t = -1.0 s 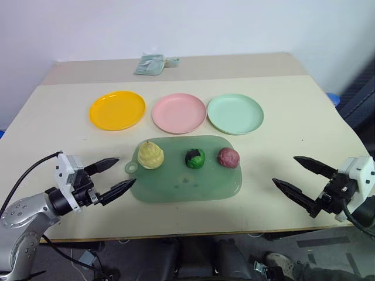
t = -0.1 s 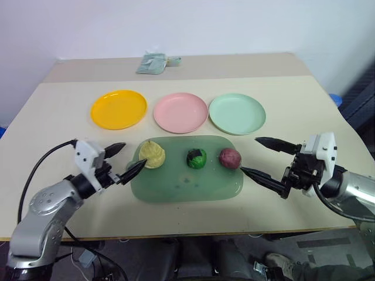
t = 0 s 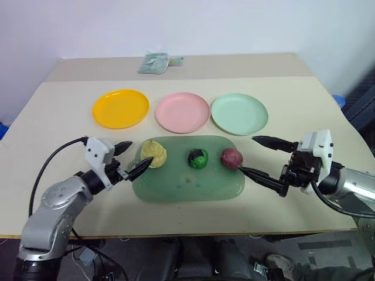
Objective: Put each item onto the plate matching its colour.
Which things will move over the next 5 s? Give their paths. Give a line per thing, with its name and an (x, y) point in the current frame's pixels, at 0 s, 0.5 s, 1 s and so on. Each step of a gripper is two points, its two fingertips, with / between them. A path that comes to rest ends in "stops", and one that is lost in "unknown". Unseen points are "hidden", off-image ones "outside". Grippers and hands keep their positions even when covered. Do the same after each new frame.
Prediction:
pale yellow pear: (154, 154) (154, 151) (115, 89) (122, 104) (112, 107) (114, 106) (114, 106) (114, 106) (112, 107) (107, 108) (111, 107)
green and black round vegetable: (198, 159) (198, 159) (201, 158) (202, 157) (194, 156) (195, 156) (196, 145) (196, 132) (210, 111) (227, 107) (229, 108)
left gripper: (132, 142)/(154, 157) (149, 140)/(163, 148) (105, 78)/(121, 81) (109, 95)/(131, 91) (117, 107)/(141, 116) (127, 162)/(134, 192) (135, 164)/(143, 196) (141, 158)/(152, 190) (148, 147)/(163, 174) (149, 144)/(168, 168) (150, 154)/(163, 183)
right gripper: (251, 138)/(238, 167) (246, 144)/(234, 174) (245, 132)/(231, 161) (247, 124)/(231, 150) (220, 128)/(206, 153) (204, 141)/(192, 163) (200, 132)/(189, 148) (197, 121)/(188, 130) (210, 103)/(205, 111) (232, 100)/(223, 108) (248, 104)/(231, 121)

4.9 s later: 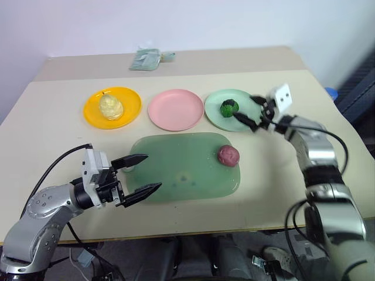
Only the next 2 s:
reddish purple onion: (229, 156) (229, 156) (228, 153) (195, 121) (179, 113)
left gripper: (148, 156)/(162, 183) (158, 149)/(167, 180) (154, 156)/(165, 185) (131, 142)/(152, 158) (114, 141)/(140, 148)
right gripper: (250, 97)/(233, 114) (240, 134)/(226, 151) (228, 141)/(217, 153) (195, 111)/(184, 122) (181, 97)/(165, 108)

